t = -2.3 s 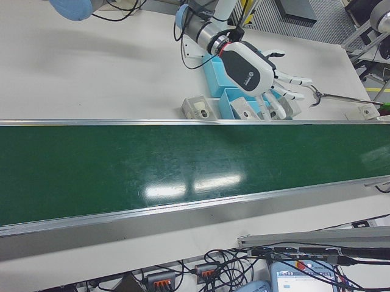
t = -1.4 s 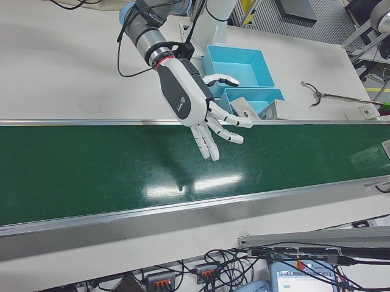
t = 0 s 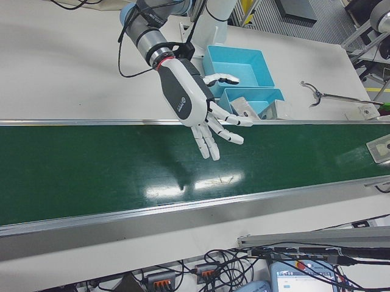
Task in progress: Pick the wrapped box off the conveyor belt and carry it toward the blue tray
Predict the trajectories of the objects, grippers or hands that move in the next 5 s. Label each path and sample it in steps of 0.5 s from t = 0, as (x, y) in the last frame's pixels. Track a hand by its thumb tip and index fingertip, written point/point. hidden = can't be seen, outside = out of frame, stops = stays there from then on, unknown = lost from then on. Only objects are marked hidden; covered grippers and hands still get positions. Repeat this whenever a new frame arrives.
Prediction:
plastic-wrapped beige box: (388, 147) (384, 146) (380, 145) (374, 145) (369, 145) (365, 145) (359, 146) (353, 146) (346, 146) (339, 147) (331, 147)
white five-fingered robot hand: (239, 82)/(252, 123) (239, 83)/(253, 124) (240, 85)/(254, 125) (240, 85)/(254, 126) (242, 84)/(256, 124) (245, 80)/(260, 119) (247, 81)/(261, 124) (246, 87)/(259, 136) (244, 97)/(254, 152) (242, 104)/(250, 162) (240, 106)/(247, 163)

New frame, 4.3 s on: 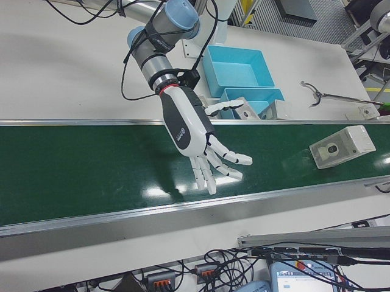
plastic-wrapped beige box: (342, 147) (334, 147) (326, 147) (318, 148) (310, 148) (302, 148) (292, 149) (283, 150) (275, 150) (268, 150) (255, 150)
white five-fingered robot hand: (243, 103)/(252, 162) (241, 105)/(249, 162) (239, 107)/(246, 163) (240, 108)/(245, 163) (240, 108)/(246, 162) (240, 108)/(246, 161) (239, 110)/(245, 163) (237, 113)/(244, 164) (236, 117)/(242, 166) (234, 120)/(240, 169) (233, 122)/(239, 169)

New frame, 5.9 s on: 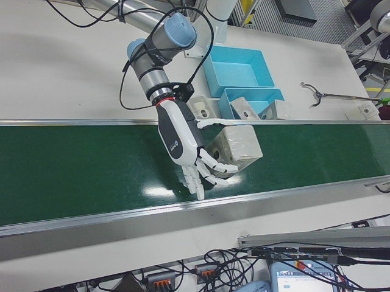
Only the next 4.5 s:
plastic-wrapped beige box: (233, 150) (233, 144) (232, 138) (248, 121) (272, 91) (294, 57) (296, 53) (299, 49) stops
white five-fingered robot hand: (232, 123)/(238, 169) (236, 118)/(238, 164) (239, 113)/(238, 158) (254, 99)/(256, 142) (274, 71)/(282, 110) (292, 38)/(304, 71) (294, 34)/(307, 64) (296, 30)/(311, 57) stops

